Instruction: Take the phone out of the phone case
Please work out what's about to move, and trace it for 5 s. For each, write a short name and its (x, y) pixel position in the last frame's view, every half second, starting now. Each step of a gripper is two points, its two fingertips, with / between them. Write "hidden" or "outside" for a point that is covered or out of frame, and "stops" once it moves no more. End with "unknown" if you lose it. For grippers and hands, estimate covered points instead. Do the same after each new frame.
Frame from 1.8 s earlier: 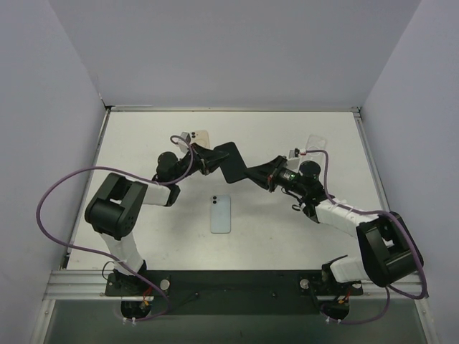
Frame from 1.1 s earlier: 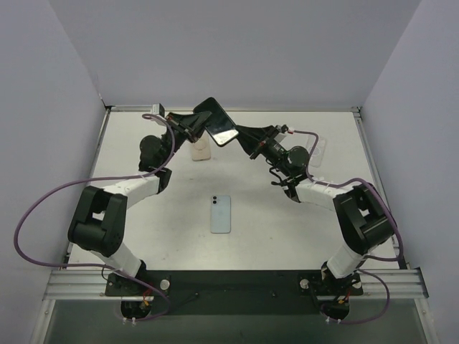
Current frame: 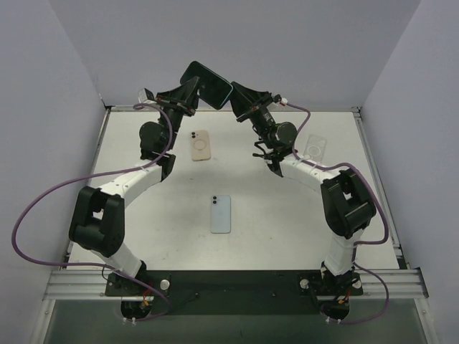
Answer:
teal phone: (207, 85) (215, 83) (216, 89) (218, 93) (225, 99) (240, 122) (253, 150) (265, 174) (267, 184) (263, 183) (259, 179)
black phone case: (207, 85) (215, 83) (216, 89) (218, 93) (225, 99) (240, 122) (254, 150) (266, 175) (268, 185) (264, 184) (261, 180)
robot's left gripper: (200, 78)/(198, 77) (208, 75)/(207, 74) (211, 81)/(210, 79) (213, 86)/(213, 84) (223, 89)/(223, 88) (240, 115)/(239, 111) (251, 164)/(250, 152) (246, 175)/(250, 166) (245, 189)/(255, 181) (247, 193)/(256, 186) (249, 190)/(258, 184)
robot's right gripper: (230, 84)/(226, 87) (238, 85)/(235, 88) (235, 97)/(234, 100) (230, 101)/(230, 104) (230, 110)/(229, 112) (243, 133)/(243, 135) (256, 159)/(257, 161) (276, 181)/(279, 182) (270, 194)/(273, 194) (265, 192)/(268, 192) (256, 186)/(259, 186)

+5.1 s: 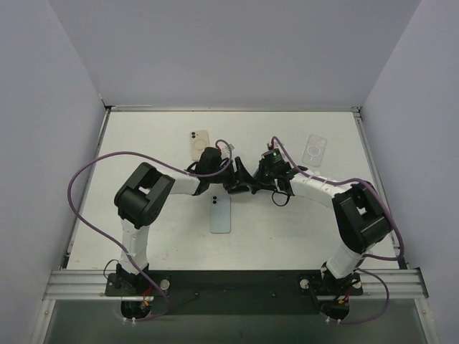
teal phone: (258, 178) (259, 176) (259, 177) (259, 179) (239, 168) (211, 170) (194, 183) (190, 192) (185, 195) stops
black phone case: (260, 178) (260, 177) (261, 178) (265, 183) (272, 179) (298, 163) (322, 167) (331, 178) stops
robot's left gripper: (249, 189)/(257, 184) (252, 183)/(256, 181) (252, 180)/(252, 180) (254, 188)/(254, 188) (236, 175)/(236, 175) (207, 177)/(207, 177) (185, 194)/(185, 193) (186, 203)/(186, 202) (173, 209)/(185, 200) (159, 202)/(178, 191) (184, 167)/(205, 163)
robot's right gripper: (255, 185)/(258, 186) (255, 185)/(258, 185) (254, 182)/(257, 183) (261, 190)/(264, 191) (272, 192)/(275, 192) (297, 171)/(299, 173) (322, 170)/(324, 173) (326, 179)/(339, 200) (326, 169)/(341, 191) (297, 163)/(318, 179) (284, 172)/(308, 183)

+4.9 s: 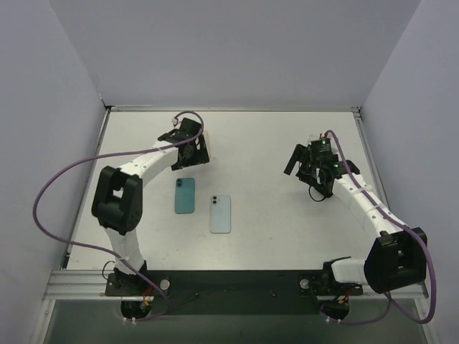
phone with beige case: (200, 145) (200, 145) (200, 145) (203, 149) (223, 167) (239, 179) (250, 176) (262, 165) (251, 168) (238, 176) (235, 174)
robot's left gripper: (181, 168)/(202, 163) (190, 165)/(210, 162) (190, 158)/(210, 156) (194, 161)/(212, 159) (227, 183)/(244, 180) (239, 191)/(255, 188) (241, 190)/(257, 187) (235, 172)/(248, 166) (228, 173)/(232, 162) (233, 165)/(234, 158) (232, 160)/(232, 159)
robot's right gripper: (286, 171)/(309, 183) (283, 184)/(307, 194) (283, 186)/(307, 196) (282, 188)/(306, 197) (273, 173)/(292, 186) (255, 172)/(270, 186) (256, 176)/(258, 178) (270, 162)/(272, 164) (259, 156)/(260, 157) (244, 174)/(244, 176) (241, 173)/(242, 175)

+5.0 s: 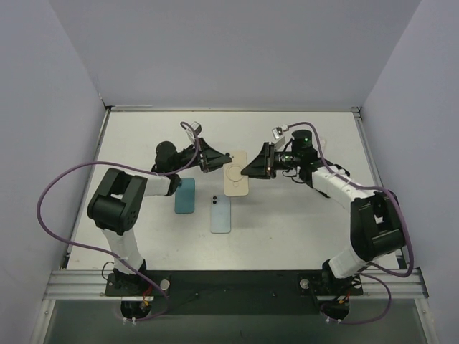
phone with beige case: (235, 173) (230, 168) (220, 183) (212, 184) (212, 184) (230, 192) (245, 190) (246, 185) (240, 173) (235, 167) (234, 166)
robot's left gripper: (232, 160)/(232, 159) (221, 157)/(222, 156) (212, 173)/(214, 172) (209, 175)/(211, 173) (209, 175)/(211, 173) (214, 179)/(225, 169) (203, 168)/(217, 159) (204, 169)/(214, 160) (216, 176)/(217, 168) (227, 186)/(227, 175) (228, 182)/(228, 171)
robot's right gripper: (241, 173)/(242, 174) (247, 175)/(263, 178) (225, 191)/(243, 184) (210, 204)/(225, 193) (223, 195)/(225, 192) (238, 196)/(241, 194) (253, 195)/(257, 194) (251, 190)/(254, 190) (248, 178)/(250, 180) (244, 172)/(245, 174) (242, 172)/(243, 174)

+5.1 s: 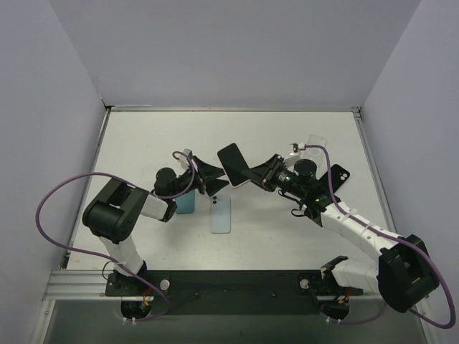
phone with beige case: (234, 166) (248, 159) (238, 167) (229, 170) (228, 169) (225, 166) (222, 163) (215, 148) (204, 123) (195, 111) (190, 106)
robot's left gripper: (228, 181)/(228, 170) (228, 180)/(227, 169) (231, 171)/(229, 159) (231, 165)/(229, 158) (229, 161)/(228, 160) (228, 161)/(227, 159) (224, 157)/(224, 156) (217, 140)/(217, 138) (203, 114)/(202, 113) (192, 101)/(191, 100) (185, 94)/(183, 94)
robot's right gripper: (242, 172)/(244, 173) (259, 164)/(260, 166) (243, 174)/(244, 176) (236, 177)/(237, 179) (241, 178)/(245, 185) (244, 179)/(247, 185) (237, 173)/(237, 175) (234, 156)/(233, 159) (227, 127)/(225, 130) (221, 112)/(218, 116) (217, 105)/(213, 108)

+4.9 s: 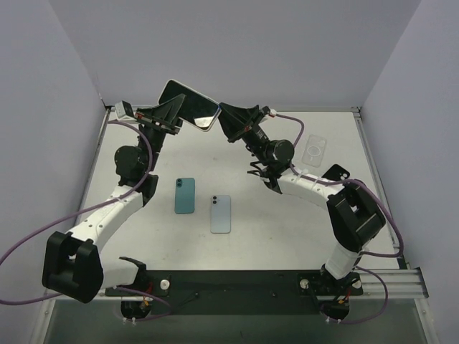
phone with beige case: (189, 105) (191, 108) (193, 111) (198, 112) (209, 112) (228, 127) (252, 151) (266, 167) (261, 176) (253, 178) (252, 179)
robot's left gripper: (186, 95)/(184, 94) (188, 97)/(186, 96) (190, 100)/(189, 99) (199, 103)/(199, 102) (208, 98)/(207, 97) (239, 129)/(237, 121) (255, 167)/(254, 155) (235, 170)/(238, 160) (232, 175)/(239, 165) (236, 186)/(243, 178) (241, 186)/(250, 182)
robot's right gripper: (218, 105)/(214, 108) (220, 110)/(217, 113) (220, 117)/(220, 119) (216, 119)/(216, 122) (219, 119)/(218, 121) (235, 141)/(236, 143) (259, 162)/(262, 163) (284, 176)/(288, 177) (263, 184)/(267, 184) (251, 190)/(254, 190) (249, 190)/(252, 190)

